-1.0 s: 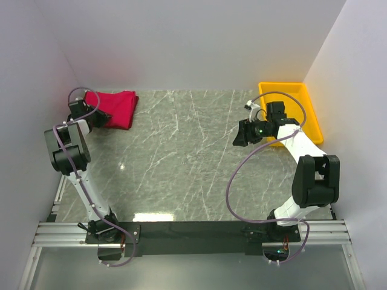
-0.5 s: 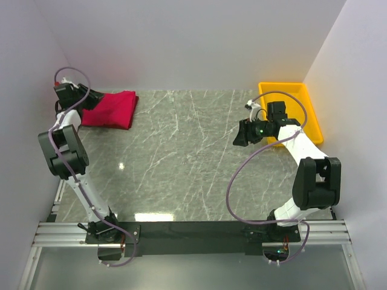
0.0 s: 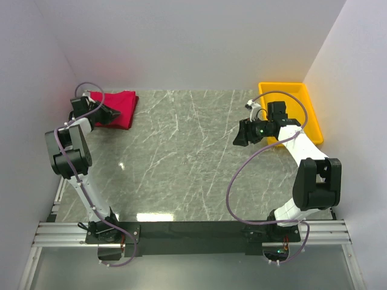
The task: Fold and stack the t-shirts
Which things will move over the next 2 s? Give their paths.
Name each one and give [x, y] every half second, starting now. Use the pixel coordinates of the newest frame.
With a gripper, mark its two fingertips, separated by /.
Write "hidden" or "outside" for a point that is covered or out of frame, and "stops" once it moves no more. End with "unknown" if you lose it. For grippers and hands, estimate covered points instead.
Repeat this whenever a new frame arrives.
robot's left gripper: [119, 114]/[120, 112] [122, 122]/[124, 120] [93, 101]/[102, 94] [92, 144]/[104, 134] [96, 152]/[110, 140]
robot's right gripper: [233, 143]/[241, 140] [233, 143]/[241, 139] [234, 142]/[243, 138] [240, 137]/[249, 131] [250, 133]/[262, 127]

